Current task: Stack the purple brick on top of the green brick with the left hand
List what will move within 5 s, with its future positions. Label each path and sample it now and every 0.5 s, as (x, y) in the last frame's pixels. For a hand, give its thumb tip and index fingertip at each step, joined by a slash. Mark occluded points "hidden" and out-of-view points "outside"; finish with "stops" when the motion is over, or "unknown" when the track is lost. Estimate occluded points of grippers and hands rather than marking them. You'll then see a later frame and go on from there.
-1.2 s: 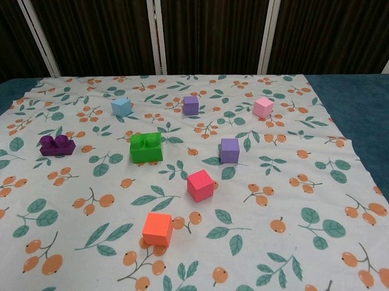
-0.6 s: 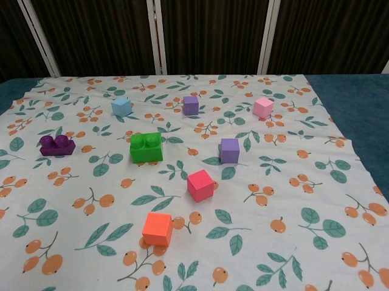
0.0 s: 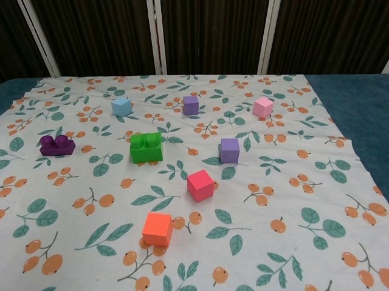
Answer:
purple two-stud brick: (58, 146) (58, 146) (58, 146) (58, 146) (58, 146) (58, 146) (58, 146) (59, 147) (61, 146) (72, 138) (104, 124)
left robot hand: outside outside outside (33, 148)/(50, 111) (50, 159)/(66, 125) (58, 161)/(70, 134) (53, 161)/(64, 138) (60, 159)/(71, 139) (64, 158)/(71, 142) (76, 149)/(83, 133) (108, 135)/(115, 118)

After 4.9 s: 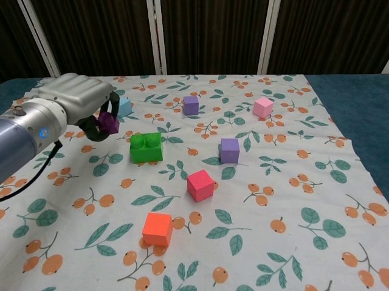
purple two-stud brick: (102, 124) (111, 124) (122, 124) (129, 127) (140, 131) (143, 134) stops
left robot hand: (106, 135)/(114, 119) (115, 135)/(123, 117) (126, 136)/(134, 117) (133, 139)/(141, 121) (143, 142)/(151, 125) (146, 146)/(153, 128) (146, 150)/(154, 131) (145, 152)/(158, 124) (143, 152)/(163, 112) (139, 131)/(165, 79) outside

